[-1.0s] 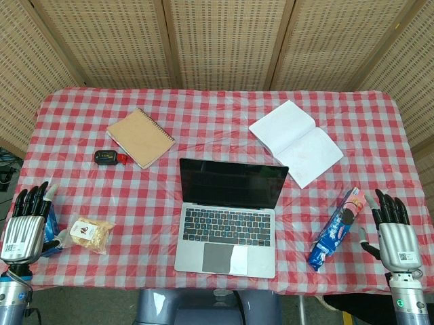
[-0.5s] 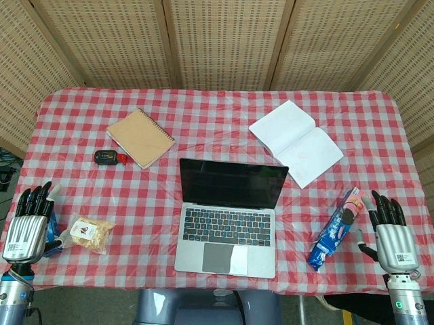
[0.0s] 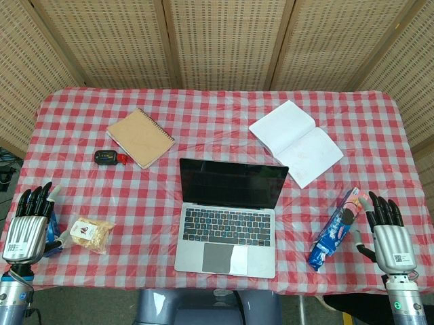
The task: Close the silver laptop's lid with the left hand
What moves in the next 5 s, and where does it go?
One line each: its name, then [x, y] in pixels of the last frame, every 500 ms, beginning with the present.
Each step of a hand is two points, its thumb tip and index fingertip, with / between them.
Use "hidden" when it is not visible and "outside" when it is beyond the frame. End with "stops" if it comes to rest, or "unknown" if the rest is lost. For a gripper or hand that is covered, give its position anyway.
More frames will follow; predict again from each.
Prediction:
silver laptop: [230, 218] [230, 218] [230, 218] [230, 218] [230, 218] [230, 218] [230, 218] [230, 221] [229, 228] [227, 238] [227, 240]
left robot hand: [69, 231]/[60, 186] [73, 227]/[65, 181] [90, 191]/[103, 158] [136, 164]/[157, 139] [181, 153]/[203, 136] [209, 154]/[229, 143] [225, 163]/[242, 154] [232, 173]/[243, 167] [232, 182]/[242, 181] [226, 200]/[236, 203] [220, 216]/[229, 220]
right robot hand: [357, 232]/[359, 197] [354, 232]/[357, 198] [356, 229]/[358, 194] [363, 224]/[366, 191] [366, 223]/[370, 191] [369, 223]/[373, 191] [371, 222]/[375, 190] [372, 221]/[376, 190] [371, 221]/[375, 190] stops

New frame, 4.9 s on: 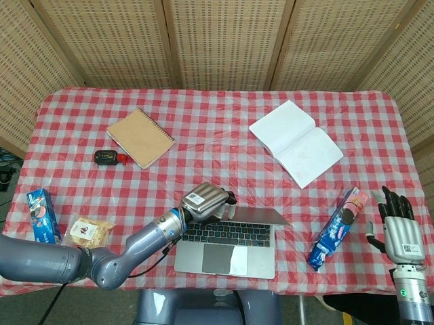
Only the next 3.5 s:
left robot hand: [221, 213]/[230, 217] [214, 230]/[224, 234] [210, 242]/[218, 248] [207, 248]/[215, 256] [204, 252]/[211, 259] [205, 242]/[221, 245] [177, 217]/[192, 181] [109, 224]/[115, 177]
right robot hand: [369, 223]/[372, 191] [368, 223]/[370, 191] [367, 223]/[370, 191] [368, 223]/[371, 191] [368, 223]/[371, 191] [367, 223]/[370, 191] [365, 225]/[367, 191] [354, 231]/[356, 196]

